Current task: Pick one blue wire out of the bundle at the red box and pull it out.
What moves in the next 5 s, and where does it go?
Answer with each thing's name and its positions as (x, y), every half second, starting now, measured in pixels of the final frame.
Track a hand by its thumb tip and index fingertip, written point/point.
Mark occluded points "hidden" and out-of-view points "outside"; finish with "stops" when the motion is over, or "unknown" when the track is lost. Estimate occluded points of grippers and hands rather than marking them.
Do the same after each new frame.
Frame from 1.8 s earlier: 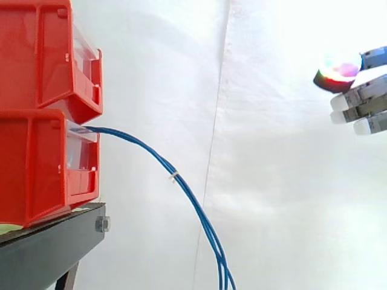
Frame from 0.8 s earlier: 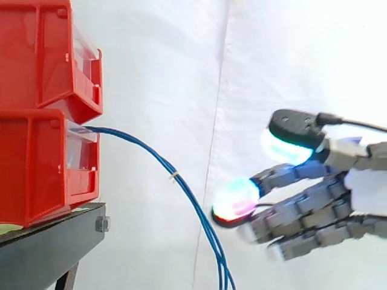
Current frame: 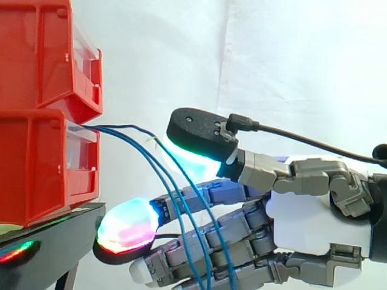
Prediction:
blue wire: (185, 175) (179, 174) (184, 177) (184, 177) (190, 177) (197, 178) (202, 176) (215, 169) (226, 158) (230, 149) (231, 148)
blue wire bundle: (171, 184) (175, 184) (176, 184) (176, 184) (183, 182) (193, 178) (198, 175) (212, 170) (222, 157) (226, 145) (227, 144)
five-fingered robot hand: (180, 155)/(121, 227) (182, 147)/(116, 225) (189, 148)/(128, 226) (195, 145)/(147, 211) (197, 152)/(163, 199) (197, 163)/(177, 195) (194, 156)/(180, 188) (197, 151)/(181, 172) (198, 135)/(184, 156) (197, 119)/(187, 147) (198, 119)/(188, 146)

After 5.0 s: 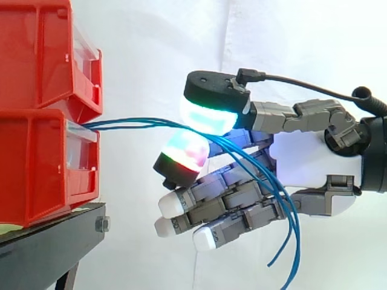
blue wire: (231, 148) (232, 148) (232, 148) (230, 149) (232, 148) (233, 148) (234, 148) (248, 131) (272, 101) (281, 93) (282, 94)
blue wire bundle: (227, 144) (228, 144) (228, 144) (226, 146) (206, 161) (186, 177) (178, 183) (177, 183) (174, 183) stops
five-fingered robot hand: (198, 119)/(188, 146) (197, 114)/(188, 146) (197, 111)/(188, 146) (197, 119)/(189, 146) (197, 118)/(190, 146) (197, 118)/(190, 145) (197, 118)/(191, 145) (226, 109)/(224, 135) (283, 90)/(283, 115) (305, 84)/(303, 108) (305, 85)/(304, 108)

